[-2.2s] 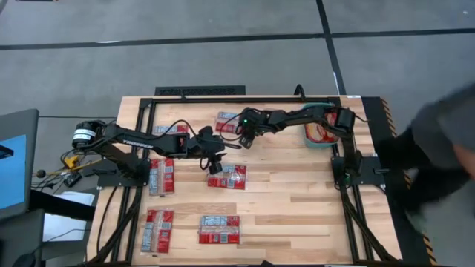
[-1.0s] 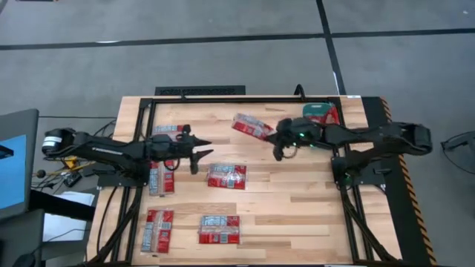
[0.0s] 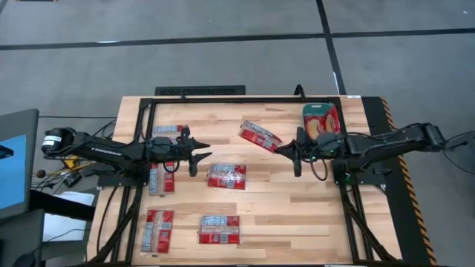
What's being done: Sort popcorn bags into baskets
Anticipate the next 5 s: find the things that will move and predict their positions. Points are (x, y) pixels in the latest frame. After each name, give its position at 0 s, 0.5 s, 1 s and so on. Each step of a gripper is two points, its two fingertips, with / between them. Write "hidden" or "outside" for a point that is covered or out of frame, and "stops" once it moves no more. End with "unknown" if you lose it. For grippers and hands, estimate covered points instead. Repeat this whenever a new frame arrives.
red popcorn bag: (260, 137) (291, 121) (297, 120) (297, 120) (298, 119) (301, 119) (304, 119) (303, 124) stops
robot's left gripper: (211, 145)/(212, 152) (208, 149)/(210, 156) (201, 155)/(202, 161) (202, 138)/(204, 143) (196, 148)/(196, 155) (186, 149)/(187, 156) stops
robot's right gripper: (275, 151)/(275, 151) (299, 139)/(299, 138) (305, 136)/(305, 136) (306, 136)/(306, 136) (307, 135)/(307, 135) (311, 133)/(312, 133) (313, 133)/(313, 133) (312, 139)/(312, 139) stops

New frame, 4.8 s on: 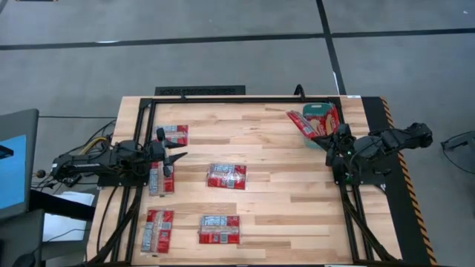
red popcorn bag: (304, 125) (307, 123) (310, 120) (311, 119) (311, 117) (309, 119) (309, 119) (313, 118) (315, 116) (321, 116) (324, 116)
robot's right gripper: (312, 139)/(312, 139) (309, 142)/(309, 142) (313, 133)/(313, 133) (317, 128)/(317, 128) (316, 129)/(316, 129) (314, 131)/(314, 131) (314, 132)/(314, 132) (317, 130)/(317, 130) (319, 127)/(319, 127) (322, 126)/(322, 126) (324, 126)/(325, 126)

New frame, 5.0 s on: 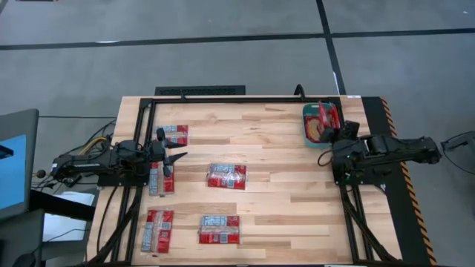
red popcorn bag: (324, 116) (321, 118) (301, 125) (274, 159) (275, 161) (276, 163) (276, 163) (275, 163) (275, 164) (273, 174) (280, 202)
robot's right gripper: (324, 126)/(325, 126) (326, 125)/(327, 125) (305, 130)/(305, 130) (278, 170)/(278, 170) (279, 166)/(280, 165) (282, 175)/(284, 169) (286, 192)/(285, 181) (281, 186)/(280, 176) (280, 179)/(280, 178) (279, 178)/(279, 178) (296, 192)/(296, 192)

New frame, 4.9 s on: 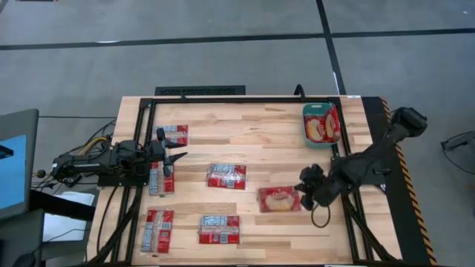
red popcorn bag: (279, 200) (281, 211) (281, 213) (281, 212) (285, 190) (307, 136) (325, 119) (327, 121) stops
robot's right gripper: (295, 189)/(295, 189) (296, 199)/(297, 196) (284, 204)/(285, 193) (282, 211)/(281, 202) (280, 200)/(280, 200) (317, 134)/(318, 133) (331, 118)/(332, 118) (330, 120)/(330, 119) (327, 121)/(329, 120) (327, 121)/(330, 119) (323, 120)/(332, 115)

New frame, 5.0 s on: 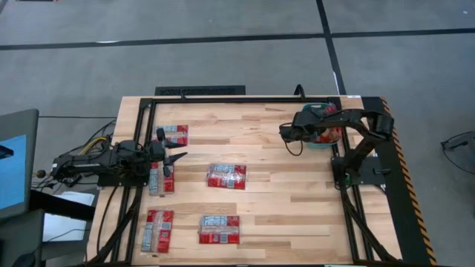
red popcorn bag: (227, 177) (227, 177) (227, 177) (227, 177) (225, 175) (225, 173) (235, 176) (243, 180) (241, 177) (240, 174) (237, 173)
robot's left gripper: (186, 146)/(187, 152) (186, 146)/(187, 152) (186, 146)/(187, 152) (186, 146)/(187, 152) (186, 145)/(187, 152) (187, 148)/(188, 154) (188, 149)/(188, 155) (197, 155)/(198, 166) (215, 159)/(216, 172) (224, 162)/(224, 176) (222, 163)/(222, 176)
robot's right gripper: (323, 120)/(332, 115) (308, 115)/(318, 111) (256, 150)/(260, 142) (239, 188)/(239, 180) (237, 188)/(237, 181) (238, 185)/(239, 184) (243, 181)/(243, 181) (254, 174)/(254, 174) (250, 175)/(250, 175) (251, 190)/(250, 181) (248, 189)/(249, 178)

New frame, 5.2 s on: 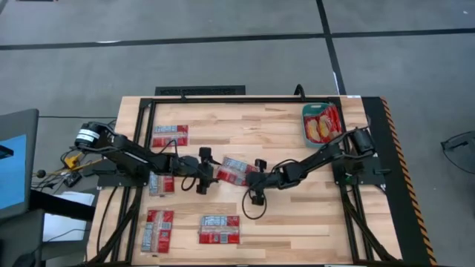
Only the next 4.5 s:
red popcorn bag: (236, 172) (242, 177) (242, 182) (238, 180) (240, 173) (241, 172) (242, 173) (243, 171) (264, 154) (295, 130)
robot's left gripper: (223, 165)/(221, 178) (228, 171)/(225, 184) (231, 168)/(229, 181) (233, 180)/(232, 181) (232, 173)/(232, 174) (232, 174)/(232, 175) (231, 174)/(231, 175) (235, 172)/(235, 173) (235, 161)/(235, 166) (231, 146)/(233, 154)
robot's right gripper: (249, 185)/(249, 183) (253, 188)/(253, 188) (257, 186)/(257, 186) (255, 183)/(255, 181) (255, 174)/(254, 164) (250, 177)/(251, 168) (259, 172)/(259, 167) (248, 177)/(248, 166) (256, 164)/(256, 163) (310, 129)/(310, 129)

